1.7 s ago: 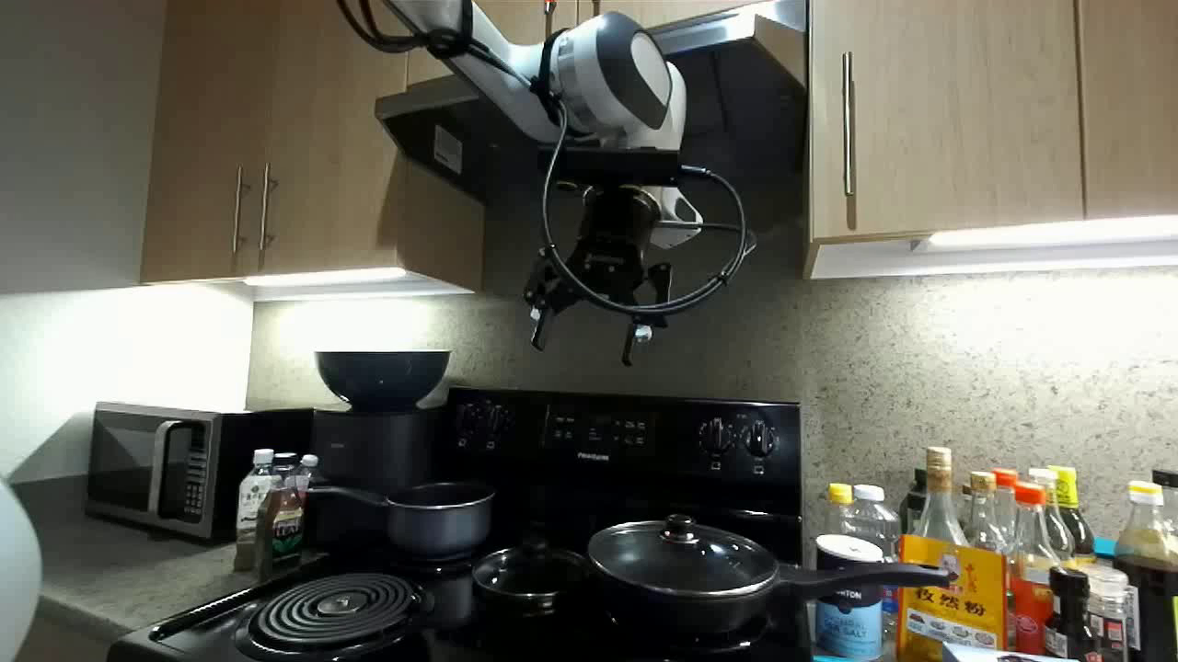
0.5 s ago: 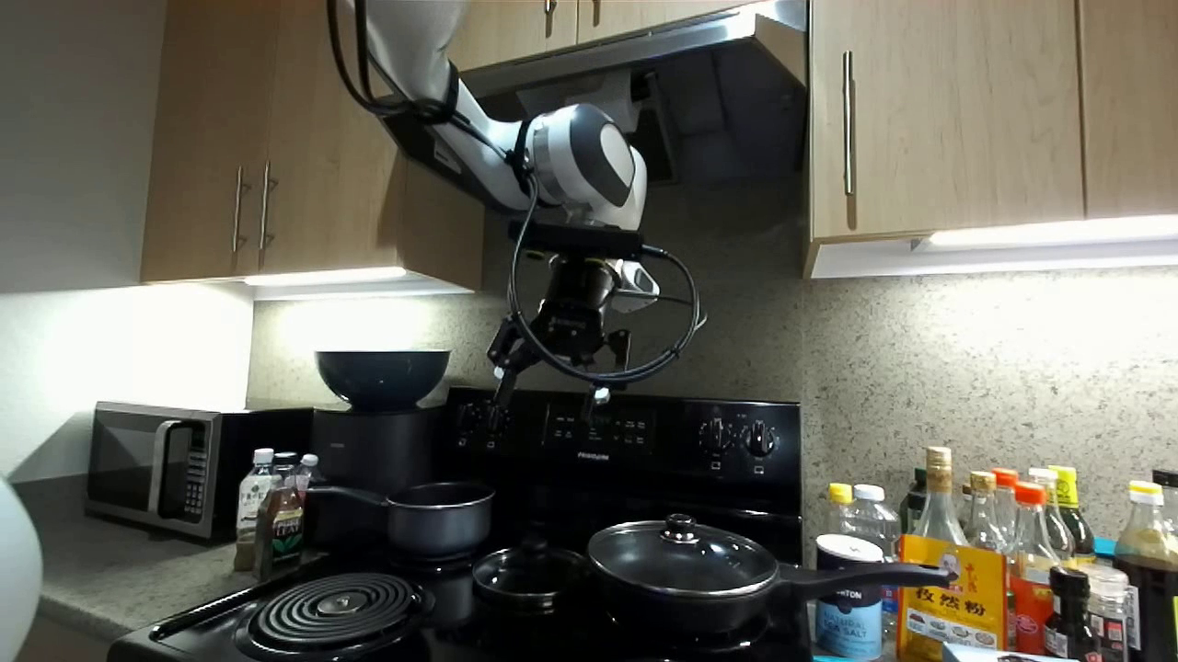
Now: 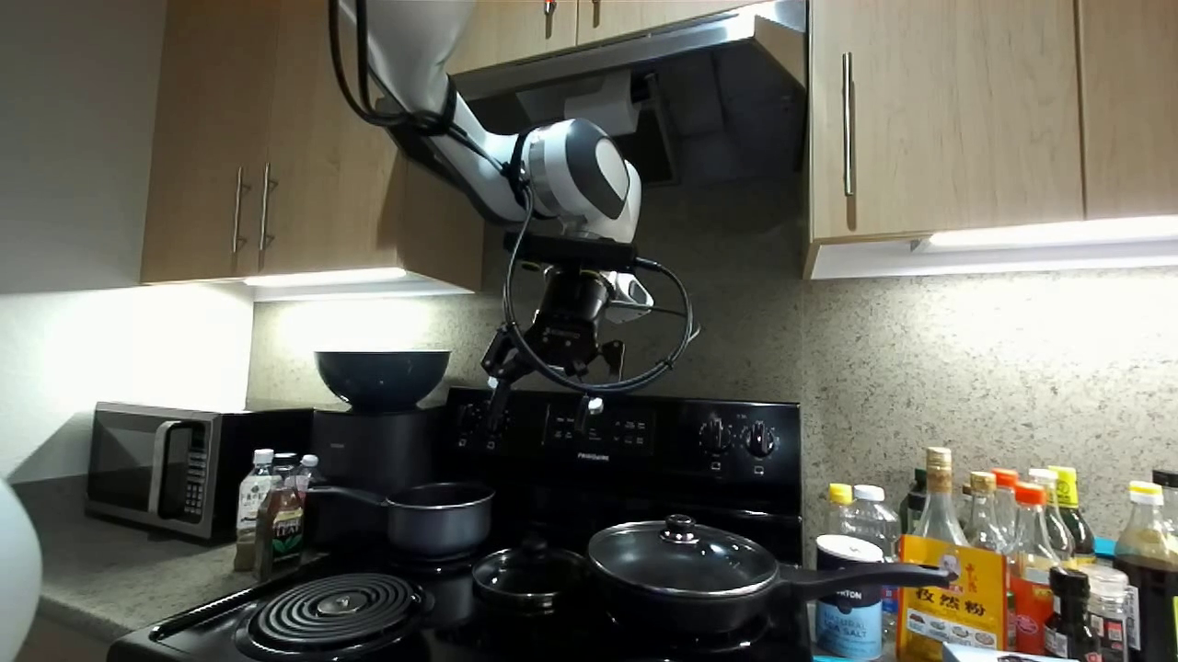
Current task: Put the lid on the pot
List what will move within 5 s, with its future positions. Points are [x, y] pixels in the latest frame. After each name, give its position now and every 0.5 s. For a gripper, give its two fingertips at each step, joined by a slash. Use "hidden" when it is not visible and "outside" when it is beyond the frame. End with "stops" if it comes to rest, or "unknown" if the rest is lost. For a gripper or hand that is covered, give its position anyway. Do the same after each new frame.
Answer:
black robot gripper: [488, 430]/[578, 445] [440, 461]/[525, 486] [433, 487]/[513, 511] [445, 502]/[530, 521] [451, 510]/[537, 527] [453, 519]/[530, 531] [456, 529]/[525, 536] [460, 533]/[528, 540] [486, 540]/[552, 542] [498, 544]/[563, 544] [512, 551]/[575, 552]

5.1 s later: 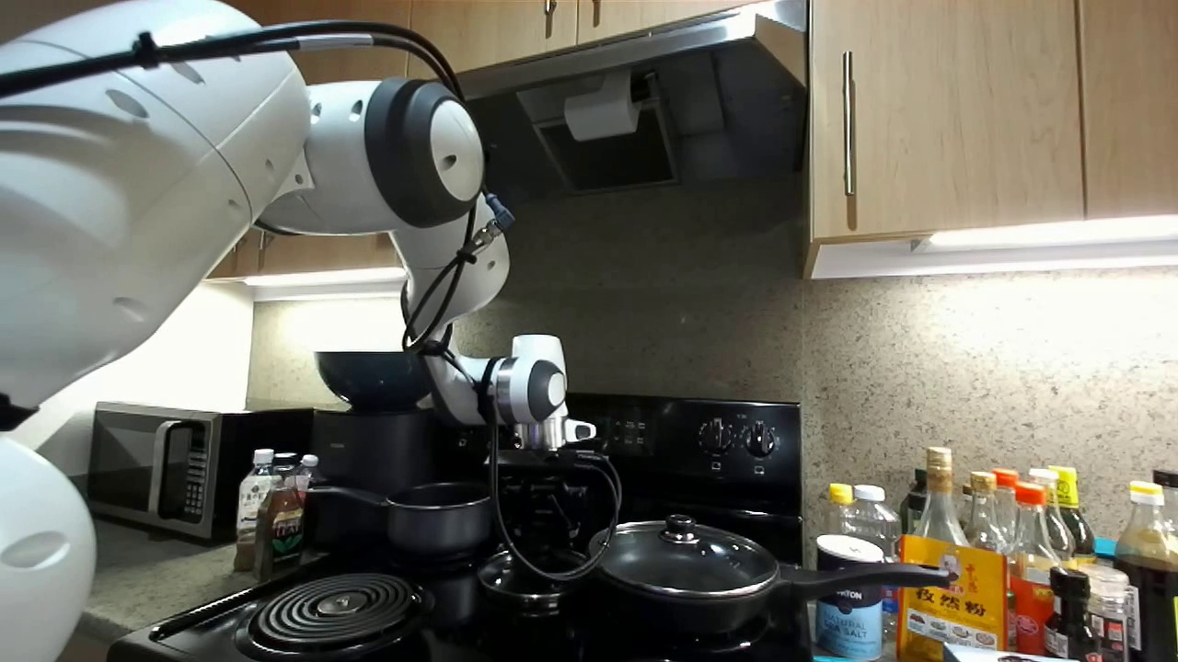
small glass lid with black knob: [536, 570] [543, 572] [543, 572] [543, 572] [521, 545] [515, 527] [514, 511] [507, 488] [488, 476] [452, 481] [416, 486]
black robot gripper: [513, 552]/[576, 553] [534, 550]/[559, 550] [533, 550]/[559, 550] [532, 550]/[558, 550] [510, 524]/[536, 523] [503, 508]/[529, 505] [500, 493]/[526, 488] [491, 471]/[516, 465] [473, 459]/[497, 453] [440, 461]/[464, 459] [406, 463]/[432, 465]

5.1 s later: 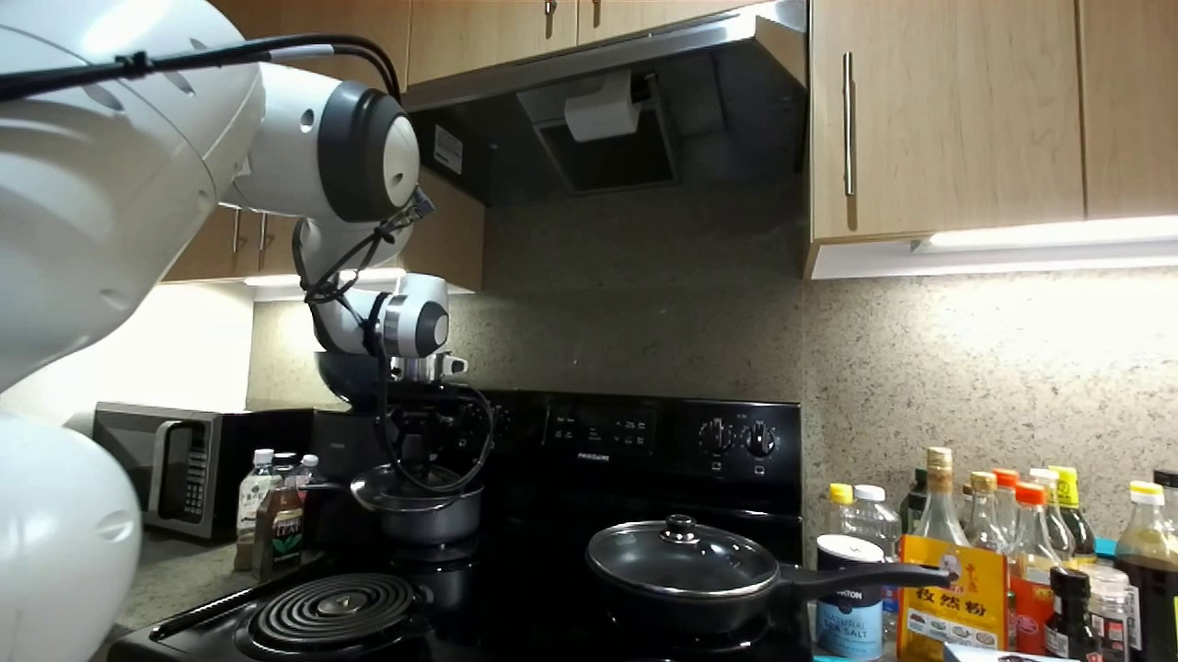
small glass lid with black knob: [407, 487] [405, 474] [427, 473] [435, 481] [440, 488] stops
black robot gripper: [398, 463]/[423, 467] [395, 453]/[421, 454] [416, 455]/[440, 453] [423, 463]/[447, 461] [429, 469]/[453, 468] stops

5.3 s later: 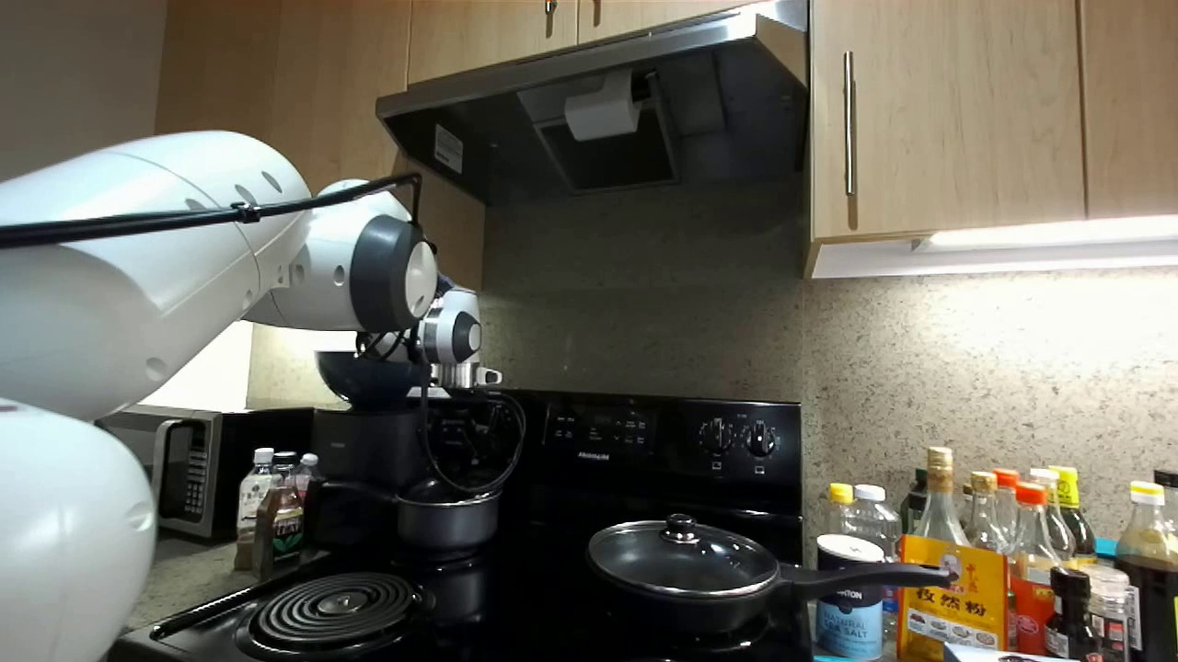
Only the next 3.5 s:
black robot gripper: [438, 469]/[462, 469] [437, 470]/[461, 472] [436, 471]/[460, 474] [426, 470]/[469, 478] [415, 471]/[474, 479] [411, 467]/[472, 472] [410, 455]/[470, 458] [409, 443]/[469, 443]

